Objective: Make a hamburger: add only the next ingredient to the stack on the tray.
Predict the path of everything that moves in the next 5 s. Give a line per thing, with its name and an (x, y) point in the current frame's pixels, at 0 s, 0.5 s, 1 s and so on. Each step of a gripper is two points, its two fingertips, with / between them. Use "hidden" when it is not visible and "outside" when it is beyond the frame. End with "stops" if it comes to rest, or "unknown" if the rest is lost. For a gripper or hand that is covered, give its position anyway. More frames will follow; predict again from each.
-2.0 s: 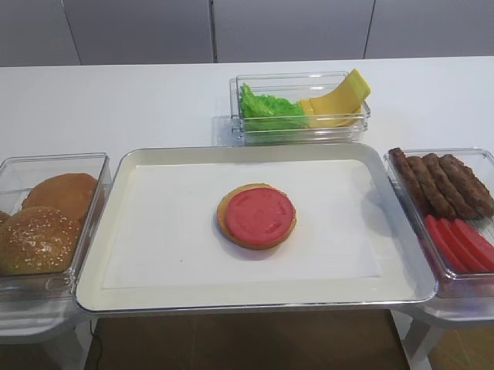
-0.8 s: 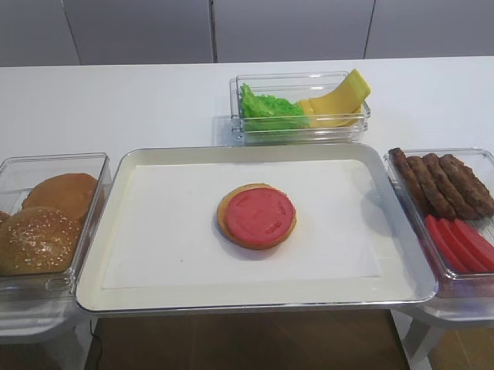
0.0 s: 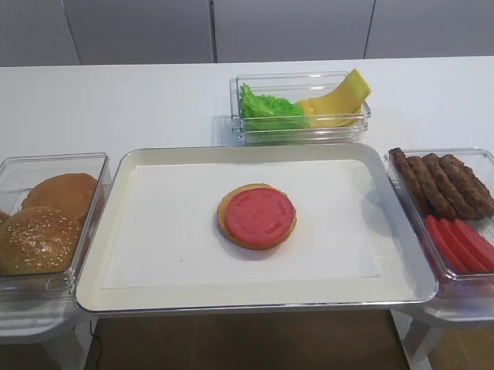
brown meat patty: (410, 183) (410, 183) (410, 183) (410, 183) (410, 182) (412, 182) (413, 181) (408, 156) (401, 104) (326, 113) (274, 173)
robot's right gripper: outside outside (446, 72)/(487, 72) (381, 129)/(417, 123) (376, 165)/(409, 157) (387, 162)/(405, 157) (391, 161)/(401, 158) (391, 133)/(400, 131) (406, 61)/(417, 59) (299, 87)/(309, 83) (248, 154)/(256, 148)

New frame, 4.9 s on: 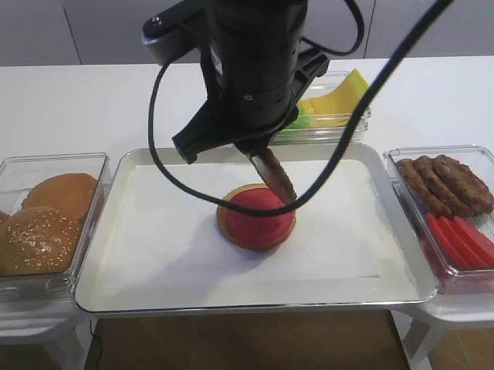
brown meat patty: (273, 173) (275, 171) (281, 182) (281, 182) (278, 182) (277, 183) (277, 183) (273, 184) (265, 197) (257, 217) (257, 217)
robot's right gripper: (249, 150)/(257, 144) (252, 152)/(260, 146) (255, 162)/(262, 156) (255, 162)/(262, 156) (255, 155)/(263, 149) (251, 165)/(259, 159) (250, 167)/(259, 160) (244, 173)/(263, 159) (235, 182)/(269, 157) (234, 184)/(271, 157) (237, 162)/(275, 141)

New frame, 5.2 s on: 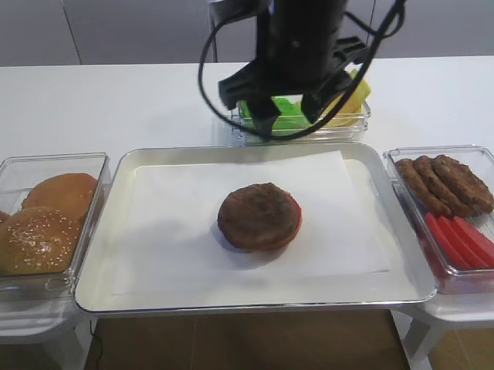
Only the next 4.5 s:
robot's right gripper: (264, 135)/(304, 120) (381, 66)/(424, 61) (460, 47)/outside outside outside outside outside outside outside outside

